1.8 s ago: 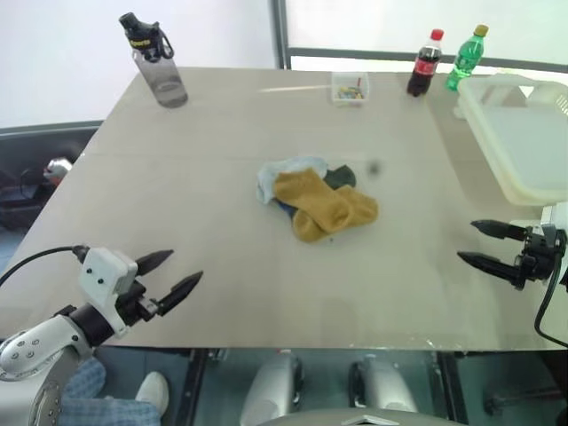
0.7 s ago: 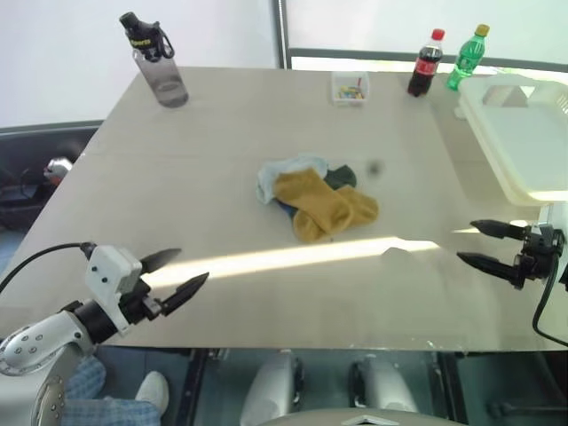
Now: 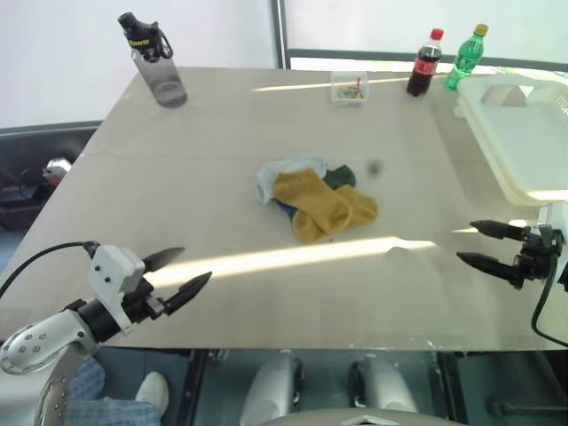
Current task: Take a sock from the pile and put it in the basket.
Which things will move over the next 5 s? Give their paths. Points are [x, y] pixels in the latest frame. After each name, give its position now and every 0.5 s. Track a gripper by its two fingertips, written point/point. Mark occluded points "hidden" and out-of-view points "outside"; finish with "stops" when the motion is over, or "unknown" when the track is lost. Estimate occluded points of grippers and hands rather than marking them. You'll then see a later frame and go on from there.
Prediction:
left gripper: [186, 248]/[213, 272] [190, 244]/[216, 269] [195, 248]/[218, 275] [201, 252]/[220, 282] [205, 254]/[222, 285] [205, 254]/[222, 286] [206, 254]/[223, 286] [208, 252]/[224, 285] stops
right gripper: [470, 224]/[456, 254] [406, 218]/[393, 250] [384, 215]/[371, 243] [363, 213]/[348, 236] [343, 209]/[328, 230] [340, 213]/[338, 217] [343, 213]/[341, 216] [351, 222]/[347, 228] [354, 223]/[345, 233] [344, 220]/[337, 228] [338, 231]/[336, 234]

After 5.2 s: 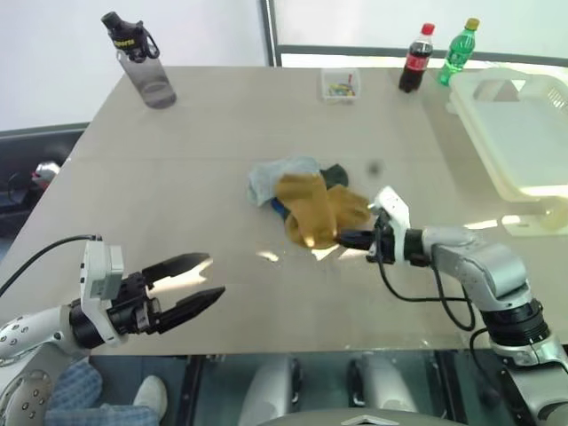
mustard yellow sock: [310, 209] [344, 240] [404, 255] [461, 248] [398, 249] [355, 260] [342, 269] [347, 267] [356, 272] [363, 265] [363, 265]
left gripper: [210, 256]/[225, 288] [211, 255]/[227, 288] [213, 254]/[228, 288] [213, 254]/[227, 288] [215, 256]/[229, 289] [216, 255]/[230, 289] [218, 254]/[232, 289] [221, 255]/[234, 290] stops
right gripper: [336, 235]/[335, 239] [378, 263]/[376, 266] [448, 262]/[447, 265] [510, 232]/[509, 235] [414, 233]/[414, 236] [345, 242]/[343, 245] [350, 246]/[348, 249] [383, 256]/[381, 260] [395, 267]/[389, 273] [406, 258]/[391, 272] [413, 203]/[393, 215]

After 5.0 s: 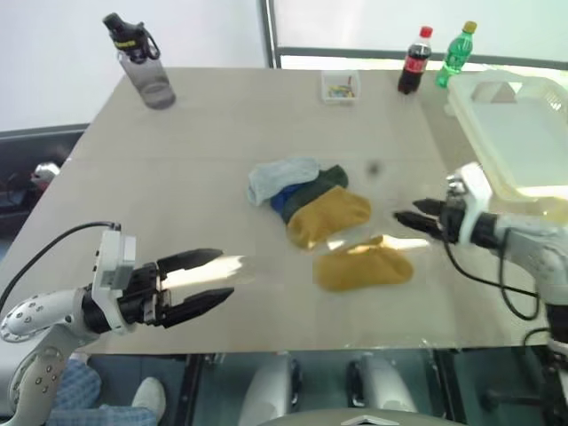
mustard yellow sock: [330, 216] [330, 216] [328, 216] [327, 216] [327, 217] [327, 218] [329, 219] [343, 225] [358, 233] [365, 264] [369, 262]
left gripper: [224, 252]/[234, 288] [224, 253]/[235, 288] [248, 232]/[268, 254] [263, 220]/[289, 233] [288, 227]/[309, 239] [296, 239]/[305, 244] [300, 241]/[303, 244] [307, 242]/[310, 245] [315, 253]/[317, 256] [317, 271]/[319, 273] [321, 268]/[323, 271]
right gripper: [413, 203]/[393, 215] [374, 196]/[357, 202] [362, 198]/[359, 201] [357, 199]/[355, 201] [354, 198]/[352, 201] [354, 197]/[352, 200] [359, 193]/[357, 196] [376, 199]/[375, 201] [397, 209]/[395, 212] [406, 248]/[405, 251] [411, 248]/[409, 250]

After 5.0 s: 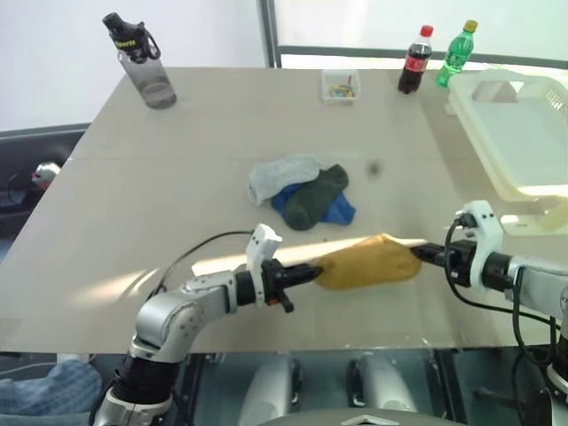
left gripper: [321, 268]/[323, 271] [316, 262]/[319, 266] [308, 247]/[326, 261] [307, 247]/[323, 257] [337, 256]/[342, 260] [349, 264]/[351, 267] [357, 268]/[359, 271] [369, 262]/[372, 265] [382, 253]/[383, 256] stops
right gripper: [411, 248]/[409, 250] [409, 252]/[406, 256] [395, 238]/[383, 252] [393, 251]/[383, 265] [389, 252]/[379, 265] [387, 251]/[376, 265] [381, 250]/[372, 264] [380, 250]/[371, 263] [379, 249]/[371, 261] [385, 244]/[373, 258] [394, 238]/[376, 256]

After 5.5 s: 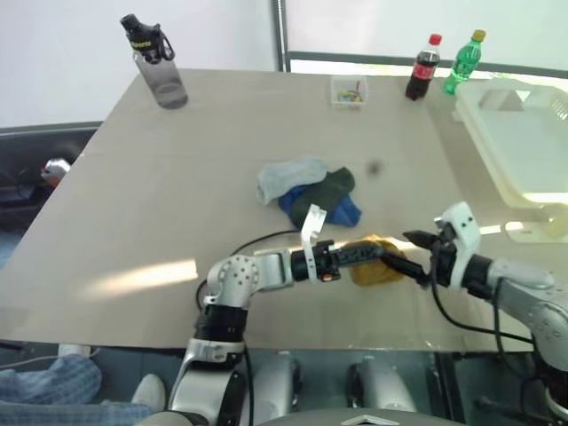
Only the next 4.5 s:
mustard yellow sock: [376, 262] [376, 262] [375, 261] [372, 260] [378, 247] [389, 230] [466, 164] [531, 134] [538, 151] [537, 151]
mustard yellow sock: [376, 260] [376, 260] [375, 260] [372, 259] [378, 246] [389, 229] [466, 163] [531, 133] [538, 150] [537, 150]
left gripper: [382, 248]/[384, 251] [380, 250]/[382, 253] [358, 244]/[365, 255] [318, 229]/[339, 259] [306, 216]/[326, 248] [294, 203]/[314, 239] [297, 191]/[312, 226] [294, 179]/[312, 214] [292, 176]/[312, 211] [290, 177]/[311, 210]
right gripper: [403, 233]/[379, 255] [400, 240]/[378, 257] [392, 246]/[375, 258] [380, 254]/[374, 259] [386, 242]/[382, 246] [395, 226]/[392, 230] [471, 162]/[469, 165] [534, 129]/[532, 133] [536, 138]/[532, 143] [535, 137]/[529, 144]

